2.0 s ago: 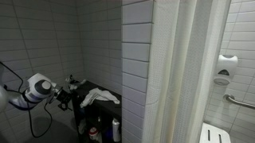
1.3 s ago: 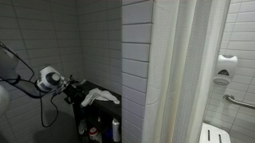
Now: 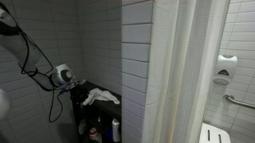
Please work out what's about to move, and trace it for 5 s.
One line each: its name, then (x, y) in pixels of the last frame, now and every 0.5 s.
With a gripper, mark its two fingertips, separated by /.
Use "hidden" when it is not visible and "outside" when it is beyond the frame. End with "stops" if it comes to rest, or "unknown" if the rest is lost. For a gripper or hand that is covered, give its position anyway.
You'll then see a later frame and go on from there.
gripper: (81, 106)/(88, 99) (80, 105)/(86, 99) (78, 105)/(83, 98) (79, 107)/(82, 99) (83, 105)/(84, 99) (84, 104)/(85, 98) (85, 104)/(86, 98) (87, 102)/(88, 100) (89, 97)/(89, 97) (87, 94)/(87, 94) (86, 95)/(87, 91)

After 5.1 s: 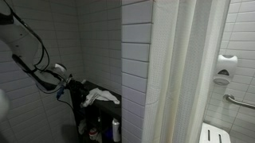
white towel: (100, 96) (100, 96) (99, 97) (98, 97) (96, 97) (95, 97) (95, 97) (94, 96) (93, 95) (91, 94) (89, 93)
gripper: (86, 96)/(87, 91) (86, 101)/(88, 94) (88, 101)/(89, 96) (89, 99)/(89, 99) (87, 98)/(88, 98) (81, 94)/(81, 93) (81, 94)/(81, 93) (81, 92)/(81, 91) (82, 88)/(82, 88) (79, 83)/(79, 83) (81, 73)/(81, 73)

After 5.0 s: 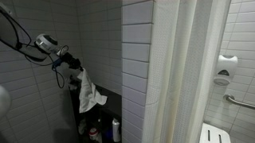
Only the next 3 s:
white towel: (89, 93) (94, 86) (94, 98) stops
gripper: (81, 73)/(81, 73) (89, 60)/(90, 60) (88, 58)/(89, 55) (83, 61)/(86, 56) (82, 65)/(85, 59) stops

